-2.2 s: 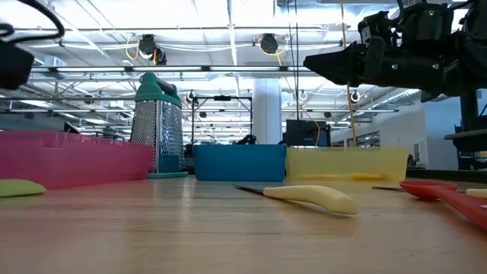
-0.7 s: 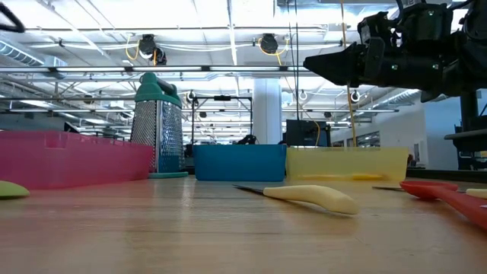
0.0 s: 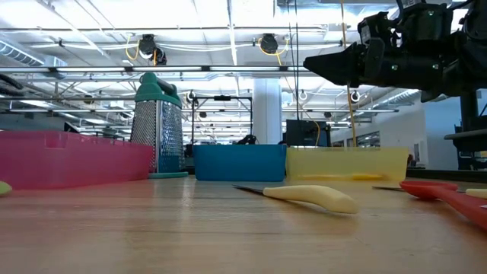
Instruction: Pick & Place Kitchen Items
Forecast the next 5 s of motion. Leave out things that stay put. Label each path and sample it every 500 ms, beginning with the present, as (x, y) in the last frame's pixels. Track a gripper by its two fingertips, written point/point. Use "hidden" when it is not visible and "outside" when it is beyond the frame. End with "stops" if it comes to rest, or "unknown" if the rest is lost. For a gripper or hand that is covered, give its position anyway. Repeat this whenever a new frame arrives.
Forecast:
green plastic spoon: (1, 188) (0, 188) (0, 188) (11, 159) (48, 107) (76, 107) hidden hidden hidden hidden hidden
robot's left gripper: outside outside outside outside outside (51, 101)/(55, 104) (57, 155)/(61, 158) (64, 168)/(69, 173) (92, 133)/(102, 135) (163, 71)/(170, 68) (196, 67)/(199, 62)
robot's right gripper: (307, 62)/(306, 65) (307, 61)/(306, 65) (307, 62)/(306, 65) (307, 61)/(306, 65) (307, 61)/(306, 65) (307, 60)/(306, 64) (307, 66)/(306, 70) (308, 86)/(306, 92) (327, 93)/(324, 101) (326, 54)/(325, 67) (377, 93)/(376, 108)

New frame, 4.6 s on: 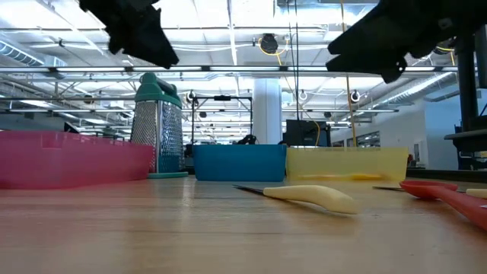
gold metal spoon: hidden hidden hidden hidden hidden hidden (417, 121) (323, 53) (288, 67) (285, 72) (278, 95)
robot's left gripper: (173, 68)/(179, 63) (197, 69)/(201, 63) (200, 72)/(203, 66) (201, 69)/(205, 63) (201, 69)/(205, 63) (201, 69)/(205, 62) (208, 81)/(210, 72) (265, 69)/(263, 57) (307, 59)/(308, 46) (304, 75)/(304, 74) (295, 105)/(295, 104)
robot's right gripper: (328, 50)/(328, 65) (395, 103)/(393, 118) outside outside outside outside (394, 109)/(394, 110) (304, 35)/(304, 36) (274, 48)/(274, 49) (273, 49)/(274, 50) (277, 54)/(280, 60)

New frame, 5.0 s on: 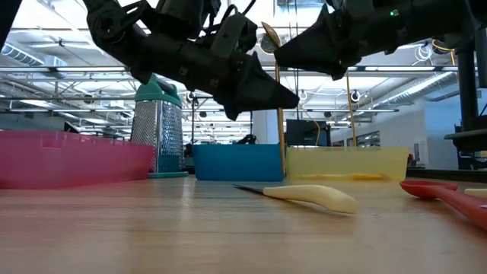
gold metal spoon: (278, 95) (195, 47) (78, 100) (79, 141) hidden hidden hidden hidden hidden hidden hidden
robot's left gripper: (295, 105)/(295, 104) (210, 73)/(211, 71) (85, 111)/(86, 111) (70, 158)/(71, 158) (74, 173)/(76, 174) (86, 158)/(90, 159) (137, 109)/(139, 107) (150, 100)/(151, 99) (175, 93)/(175, 92) (172, 119)/(172, 117) (185, 107)/(185, 105)
robot's right gripper: (277, 54)/(280, 60) (292, 29)/(293, 38) (292, 25)/(293, 35) (292, 25)/(293, 37) (292, 25)/(293, 37) (292, 25)/(293, 37) (292, 25)/(293, 37) (292, 25)/(293, 37) (292, 28)/(293, 38) (289, 21)/(289, 30) (349, 52)/(323, 73)

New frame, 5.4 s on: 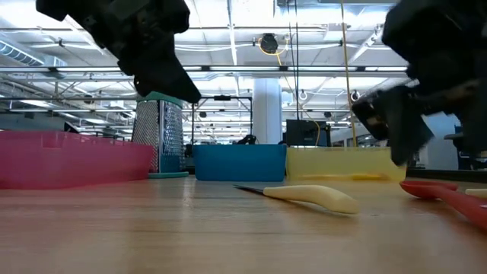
red plastic spoon: (455, 200) (456, 201) (397, 174) (329, 120) (297, 104) (280, 95) (278, 86) (274, 86) (264, 96) (248, 101) (200, 91)
short cream-handled paring knife: (303, 196) (303, 196) (285, 193) (280, 193) stops
long cream-handled knife: (470, 193) (470, 193) (481, 194) stops
robot's left gripper: (199, 98)/(199, 96) (208, 99)/(209, 97) (218, 86)/(219, 83) (235, 51)/(236, 48) (240, 63)/(241, 59) (246, 68)/(247, 66) (245, 69)/(246, 68) (247, 64)/(248, 62) (247, 64)/(247, 62) (228, 88)/(229, 87) (180, 59)/(182, 58)
robot's right gripper: (443, 128)/(389, 144) (456, 196)/(405, 191) (402, 182)/(394, 181) (331, 103)/(326, 103) (288, 104)/(287, 103) (273, 90)/(273, 90) (269, 79)/(269, 80) (269, 79)/(269, 80) (269, 80)/(269, 80) (269, 79)/(269, 83) (269, 63)/(268, 70)

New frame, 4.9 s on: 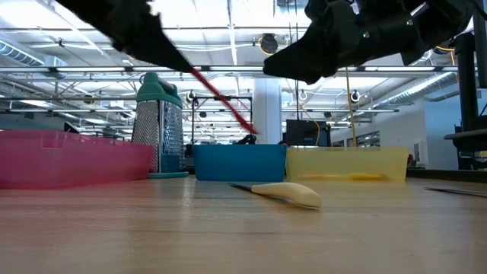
red plastic spoon: (215, 91) (143, 88) (120, 99) (96, 110) (85, 117) (82, 122) (80, 127) (84, 126) (90, 125) (100, 113) (89, 127)
robot's left gripper: (194, 68)/(196, 67) (121, 61)/(122, 59) (96, 77)/(98, 77) (76, 88)/(79, 89) (63, 122)/(67, 122) (60, 124)/(63, 125) (60, 124)/(63, 125) (59, 124)/(63, 125) (71, 117)/(75, 118) (80, 96)/(84, 95) (61, 118)/(66, 119)
robot's right gripper: (268, 66)/(268, 73) (269, 60)/(269, 69) (270, 62)/(269, 69) (270, 62)/(269, 69) (270, 62)/(269, 70) (270, 62)/(269, 70) (270, 62)/(269, 70) (270, 62)/(269, 70) (270, 62)/(269, 70) (265, 36)/(264, 43) (265, 26)/(264, 34)

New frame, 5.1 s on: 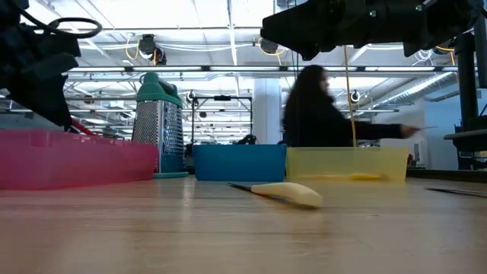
long cream-handled knife: (484, 194) (484, 194) (484, 194) (484, 194) (484, 194) (484, 194) (482, 194) (477, 194) (435, 164) (327, 102) (263, 85)
robot's left gripper: (61, 124)/(66, 124) (72, 116)/(84, 115) (145, 49)/(150, 36) (155, 49)/(162, 38) (170, 56)/(177, 49) (175, 79)/(184, 77) (176, 84)/(185, 82) (176, 84)/(185, 82) (177, 85)/(185, 82) (179, 88)/(187, 83) (178, 85)/(185, 78)
robot's right gripper: (266, 28)/(264, 36) (271, 17)/(266, 30) (281, 27)/(273, 48) (299, 11)/(294, 35) (288, 28)/(288, 59) outside outside outside outside (329, 114)/(330, 117) (262, 66)/(265, 68)

